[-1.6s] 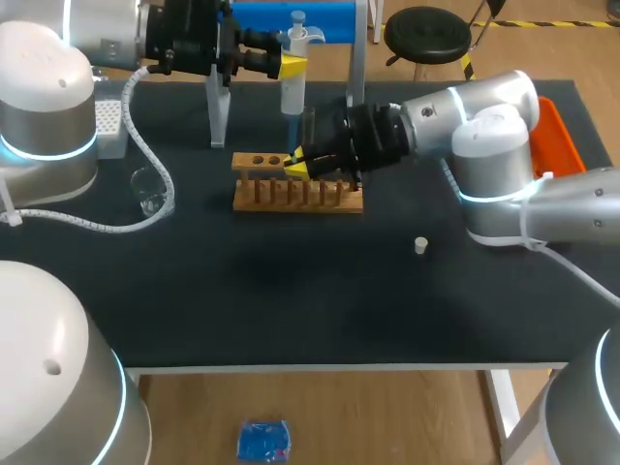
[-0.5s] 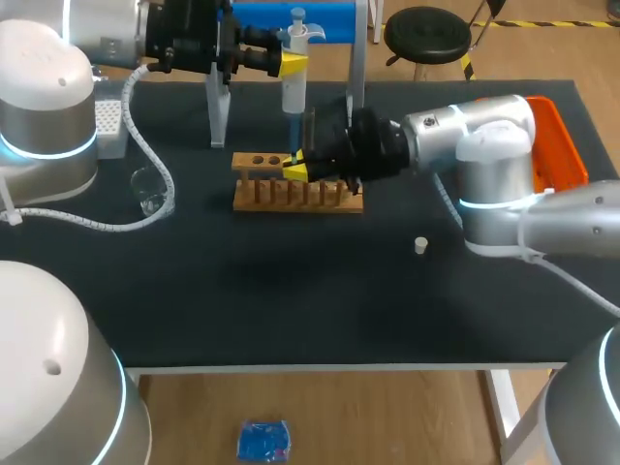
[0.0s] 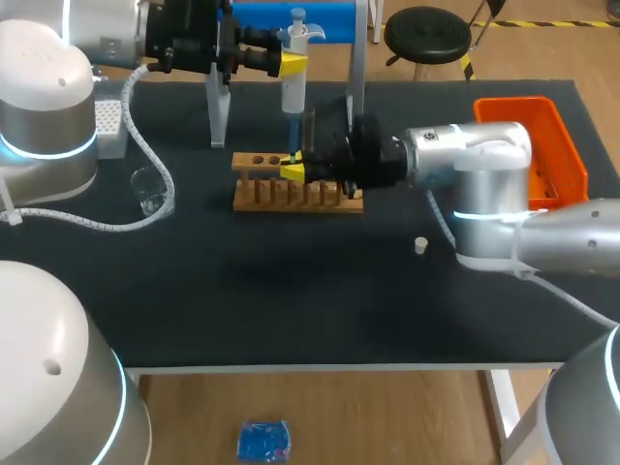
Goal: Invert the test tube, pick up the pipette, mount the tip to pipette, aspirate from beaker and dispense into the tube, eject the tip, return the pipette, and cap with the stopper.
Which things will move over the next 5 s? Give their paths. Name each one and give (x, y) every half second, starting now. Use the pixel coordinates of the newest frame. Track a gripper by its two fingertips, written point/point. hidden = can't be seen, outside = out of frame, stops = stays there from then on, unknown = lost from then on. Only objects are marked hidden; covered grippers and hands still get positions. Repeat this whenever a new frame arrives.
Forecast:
white and blue pipette: (294, 72) (295, 70) (295, 68) (295, 69) (294, 74) (294, 74) (294, 74) (254, 74) (157, 70) (127, 72) (124, 72)
translucent blue pipette tip: (293, 169) (293, 167) (293, 166) (293, 166) (292, 171) (291, 171) (291, 171) (257, 168) (174, 161) (149, 160) (147, 159)
robot's left gripper: (306, 49)/(307, 60) (306, 49)/(307, 60) (306, 48)/(307, 58) (307, 44)/(308, 55) (306, 51)/(307, 61) (306, 51)/(307, 61) (306, 51)/(307, 61) (265, 51)/(267, 61) (155, 42)/(155, 53) (126, 46)/(125, 56) (128, 46)/(127, 57)
robot's right gripper: (277, 170)/(276, 167) (275, 169)/(275, 166) (277, 166)/(277, 163) (278, 159)/(278, 157) (282, 163)/(280, 137) (305, 184)/(300, 143) (311, 184)/(305, 143) stops

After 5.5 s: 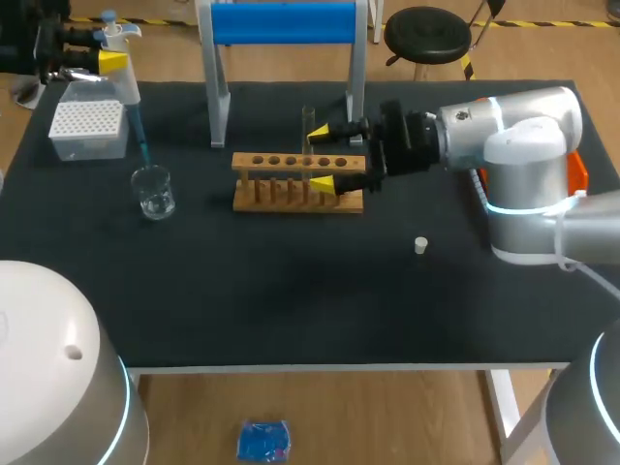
white and blue pipette: (125, 72) (125, 72) (125, 72) (125, 72) (125, 72) (125, 72) (125, 72) (126, 79) (127, 92) (129, 103) (130, 110)
translucent blue pipette tip: (147, 159) (147, 159) (147, 159) (147, 159) (147, 159) (147, 159) (147, 159) (150, 164) (152, 173) (153, 180) (153, 184)
robot's left gripper: (128, 46)/(127, 56) (128, 46)/(127, 56) (128, 46)/(127, 56) (128, 46)/(127, 56) (128, 46)/(127, 56) (128, 46)/(127, 56) (128, 46)/(127, 56) (127, 50)/(127, 60) (129, 68)/(128, 78) (131, 77)/(130, 87) (133, 85)/(133, 95)
robot's right gripper: (307, 183)/(304, 143) (237, 210)/(244, 169) (188, 221)/(201, 183) (164, 223)/(179, 185) (174, 222)/(193, 184) (183, 221)/(202, 183) stops

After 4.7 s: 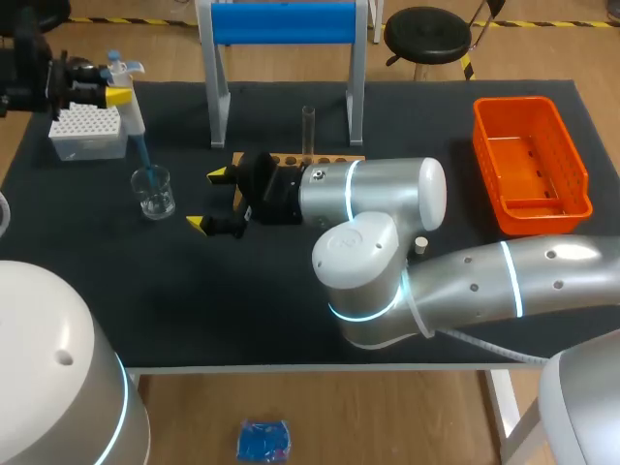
white and blue pipette: (130, 107) (130, 112) (131, 119) stops
robot's left gripper: (132, 81)/(131, 91) (132, 88)/(132, 97) (134, 94)/(134, 104) stops
robot's right gripper: (187, 220)/(205, 182) (187, 220)/(205, 182) (186, 220)/(205, 182) (186, 220)/(204, 182) (186, 220)/(204, 182) (186, 220)/(204, 182) (181, 179)/(200, 137) (181, 110)/(197, 62) (163, 98)/(171, 50) (152, 90)/(160, 45) (117, 63)/(123, 47)

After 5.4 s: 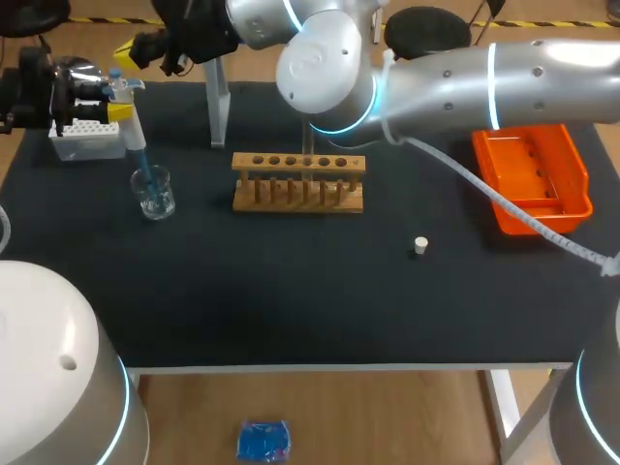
robot's right gripper: (115, 61)/(115, 61) (107, 66)/(107, 66) (108, 67)/(108, 67) (109, 70)/(109, 70) (108, 75)/(108, 75) (110, 82)/(110, 82) (105, 65)/(106, 62) (161, 33)/outside (271, 61)/(279, 17) (350, 106)/(355, 64) (351, 130)/(355, 90)

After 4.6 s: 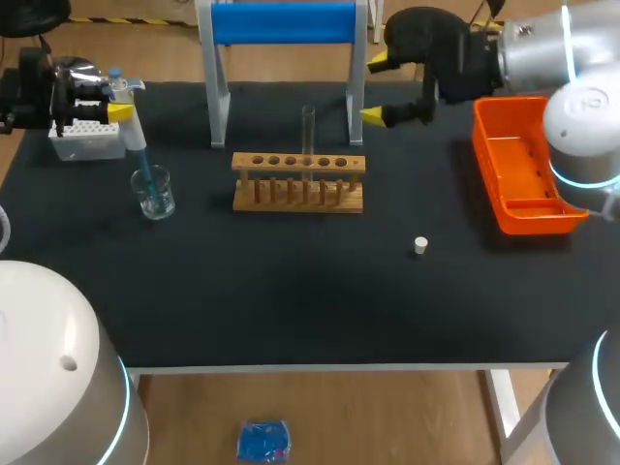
white and blue pipette: (131, 122) (131, 122) (131, 122) (131, 122) (130, 109) (129, 90) (127, 68) (127, 59) (149, 52) (204, 33) (259, 14)
translucent blue pipette tip: (154, 194) (154, 194) (154, 194) (154, 194) (153, 184) (151, 171) (147, 156) (146, 150) (166, 138) (214, 108) (262, 78)
robot's left gripper: (133, 98)/(133, 107) (133, 98)/(133, 107) (133, 98)/(133, 107) (133, 98)/(133, 107) (132, 90)/(132, 99) (131, 64)/(132, 74) (131, 35)/(131, 45) (131, 32)/(131, 42) outside/(141, 4) outside outside
robot's right gripper: (358, 113)/(363, 71) (348, 131)/(353, 91) (343, 131)/(347, 91) stops

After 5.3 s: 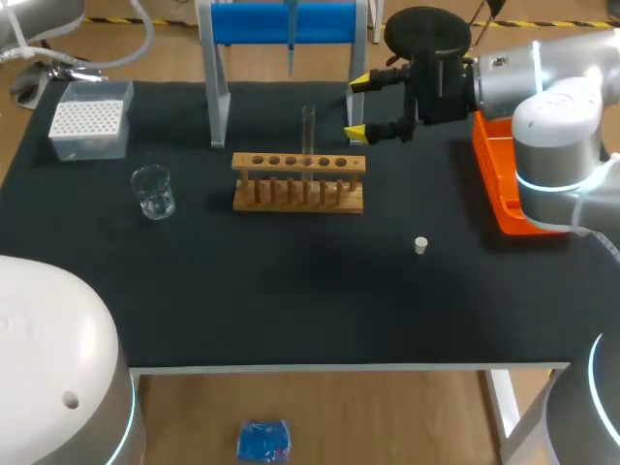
white and blue pipette: (292, 3) (298, 7) (305, 10) (307, 12) (309, 12) (312, 13) (312, 16) (309, 20) (308, 19) (307, 15) (306, 13)
translucent blue pipette tip: (291, 60) (298, 72) (304, 83) (307, 88) (309, 89) (312, 91) (312, 96) (310, 101) (308, 100) (307, 94) (306, 90)

